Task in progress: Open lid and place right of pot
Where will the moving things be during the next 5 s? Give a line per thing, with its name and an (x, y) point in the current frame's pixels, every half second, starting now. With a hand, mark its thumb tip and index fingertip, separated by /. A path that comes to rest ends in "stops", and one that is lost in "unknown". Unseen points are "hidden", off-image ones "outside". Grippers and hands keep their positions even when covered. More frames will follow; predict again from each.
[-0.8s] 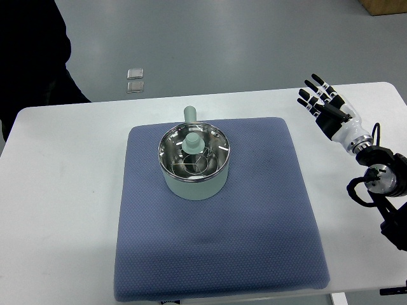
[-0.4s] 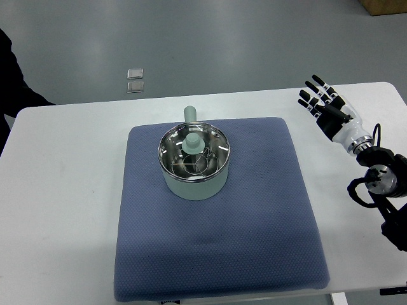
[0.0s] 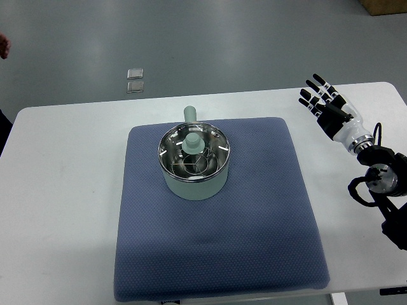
white and black robot hand: (301, 93)/(314, 75) (303, 88)/(316, 68) (297, 85)/(307, 59) (261, 96)/(252, 51) (222, 118)/(185, 76) (204, 134)/(163, 110) (204, 140)/(167, 124) (203, 144)/(171, 132) (200, 146)/(173, 136) (200, 146)/(176, 138) (199, 146)/(178, 140)

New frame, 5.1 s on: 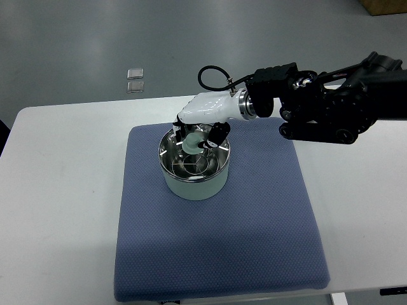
glass lid with green knob: (194, 151) (194, 151) (195, 151) (196, 143) (207, 136) (242, 145) (277, 153) (268, 168) (261, 175) stops
white and black robot hand: (199, 146)/(178, 140) (200, 146)/(182, 142) (200, 145)/(183, 143) (202, 136)/(185, 135) (214, 130)/(197, 127) (250, 139)/(233, 136) (285, 148)/(269, 144) (275, 163)/(260, 159) (270, 173)/(247, 159) (277, 162)/(244, 127) (279, 110)/(274, 63)

